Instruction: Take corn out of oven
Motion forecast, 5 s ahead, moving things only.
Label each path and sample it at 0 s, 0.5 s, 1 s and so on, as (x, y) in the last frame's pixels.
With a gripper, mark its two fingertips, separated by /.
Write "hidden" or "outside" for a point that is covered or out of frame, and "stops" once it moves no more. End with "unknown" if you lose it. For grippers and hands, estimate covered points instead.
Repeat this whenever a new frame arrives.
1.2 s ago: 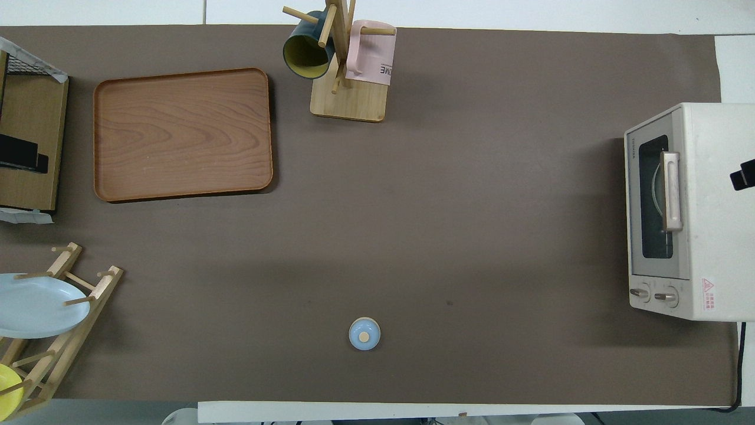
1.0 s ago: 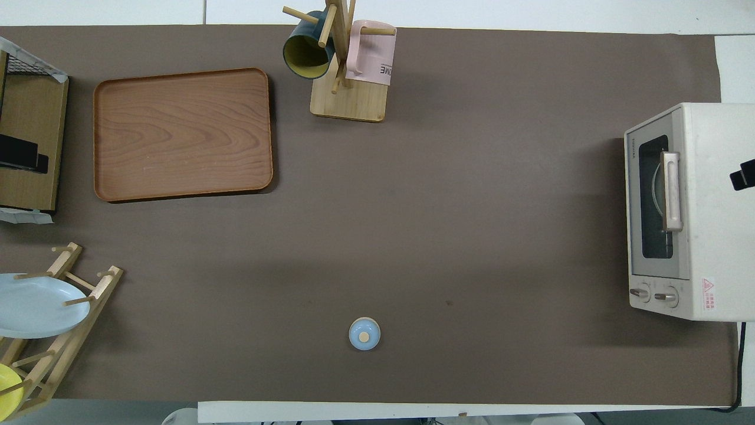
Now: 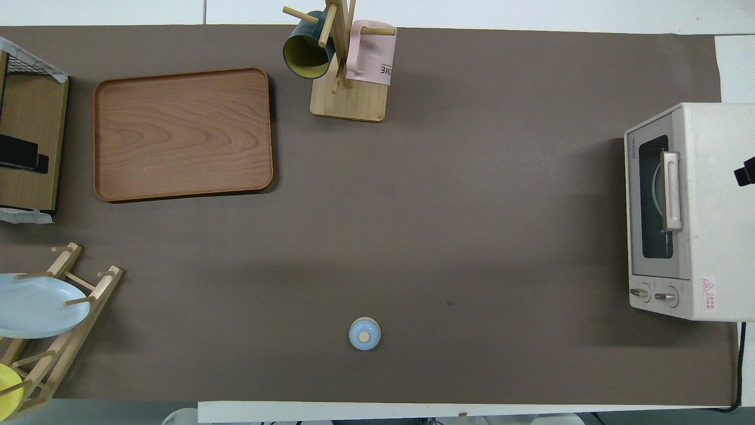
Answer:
toaster oven door with glass window: (656, 196) (656, 196) (656, 196) (653, 196) (632, 198) (600, 201) (592, 203) stops
robot's right gripper: outside/(741, 177) (673, 186)/(673, 186) (681, 194)/(680, 195) (675, 196)/(674, 196) (621, 185)/(620, 185) (557, 180)/(556, 180) (535, 177)/(534, 178) (562, 172)/(540, 174) (637, 185)/(601, 184) (629, 188)/(599, 188) (611, 192)/(605, 192)

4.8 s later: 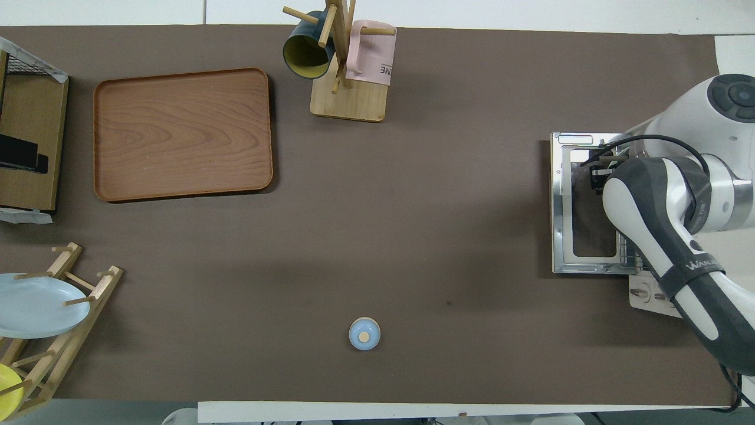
toaster oven door with glass window: (592, 203) (592, 203) (592, 203) (592, 203) (592, 203) (592, 203) (592, 203) (593, 203) (599, 201) (633, 197) (653, 196)
light green plate: hidden hidden (410, 214) (378, 222) stops
yellow corn cob: hidden hidden (416, 214) (384, 222) (376, 224) (376, 224) (376, 224) (376, 224) (368, 220) (284, 179) (185, 129)
robot's left gripper: (37, 166)/outside (37, 166)/outside (37, 166)/outside (37, 168)/outside (41, 197)/outside (230, 208)/(176, 208) (364, 207)/(319, 209) (388, 213)/(346, 216) (382, 217)/(358, 221) (316, 179)/(292, 184) (191, 115)/(167, 117)
robot's right gripper: (621, 191)/(601, 191) (580, 188)/(579, 188) (420, 203)/(418, 203) (337, 223)/(336, 222) (380, 180)/(346, 175) (498, 178)/(458, 179) (531, 192)/(529, 192) (547, 193)/(547, 193) (571, 186)/(570, 187) (639, 180)/(638, 180) (666, 189)/(652, 193)

